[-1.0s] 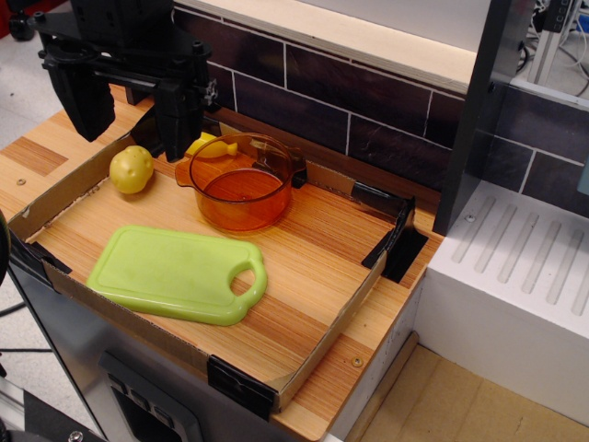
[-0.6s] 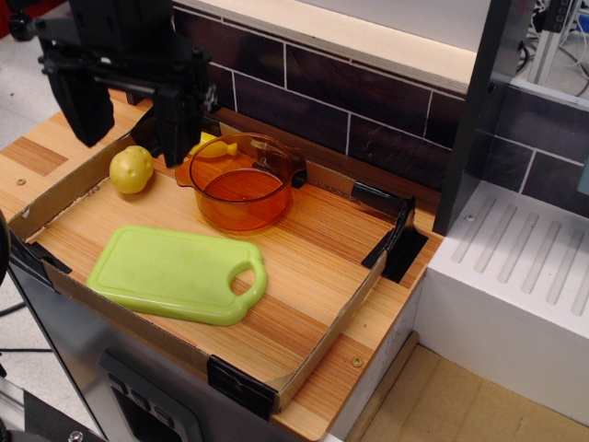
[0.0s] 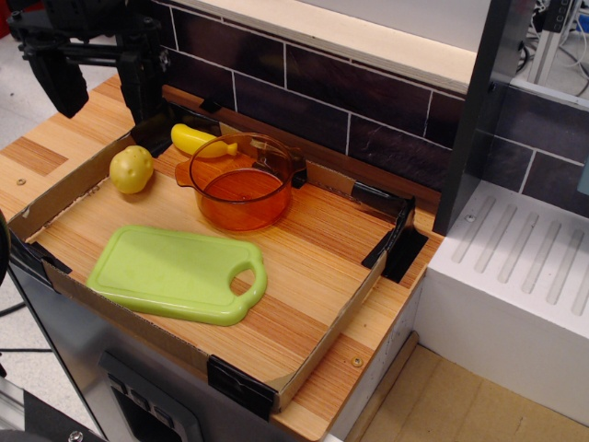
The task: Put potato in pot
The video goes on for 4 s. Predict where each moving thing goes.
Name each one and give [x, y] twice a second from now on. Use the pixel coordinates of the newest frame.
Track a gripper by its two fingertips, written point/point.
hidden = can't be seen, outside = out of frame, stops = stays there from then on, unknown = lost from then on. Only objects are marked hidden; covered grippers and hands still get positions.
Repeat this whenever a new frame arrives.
yellow potato: [132, 169] [132, 169] [132, 169] [135, 169] [150, 169] [154, 164] [178, 134] [202, 103] [237, 107]
black robot gripper: [71, 116]/[147, 131] [56, 116]/[123, 118] [76, 139]/[141, 138] [96, 161]/[160, 157] [121, 178]/[182, 166] [130, 180]/[181, 178] [153, 152]/[206, 147] [176, 124]/[231, 117] [211, 132]/[270, 124]

